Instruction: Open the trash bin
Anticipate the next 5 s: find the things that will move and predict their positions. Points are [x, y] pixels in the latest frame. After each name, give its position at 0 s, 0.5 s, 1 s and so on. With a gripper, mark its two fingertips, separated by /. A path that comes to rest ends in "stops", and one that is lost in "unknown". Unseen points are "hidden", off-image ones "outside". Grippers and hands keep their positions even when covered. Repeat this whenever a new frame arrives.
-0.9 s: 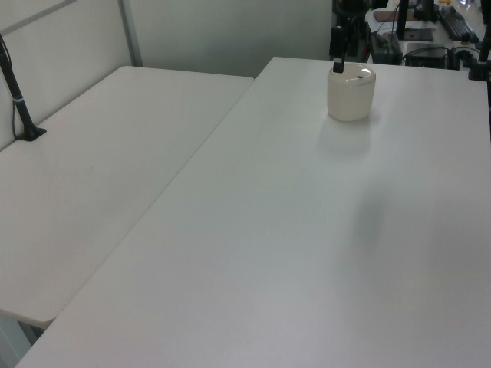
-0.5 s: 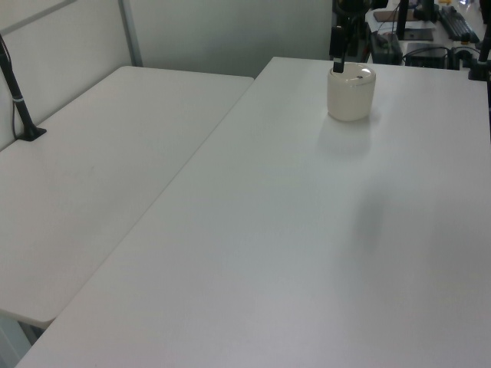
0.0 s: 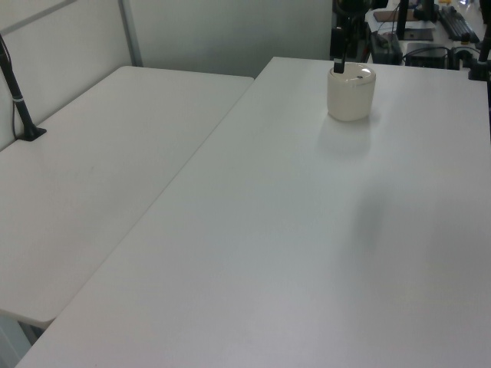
gripper: [351, 57]/[339, 71] [346, 68]/[344, 70] [347, 69]/[347, 70] [357, 60]/[357, 60] [377, 42]/[377, 42] [374, 45]/[374, 45] [362, 67]/[362, 67] [357, 76]/[357, 77] [355, 71]/[355, 71] [339, 63]/[339, 63] [338, 69]/[338, 69]

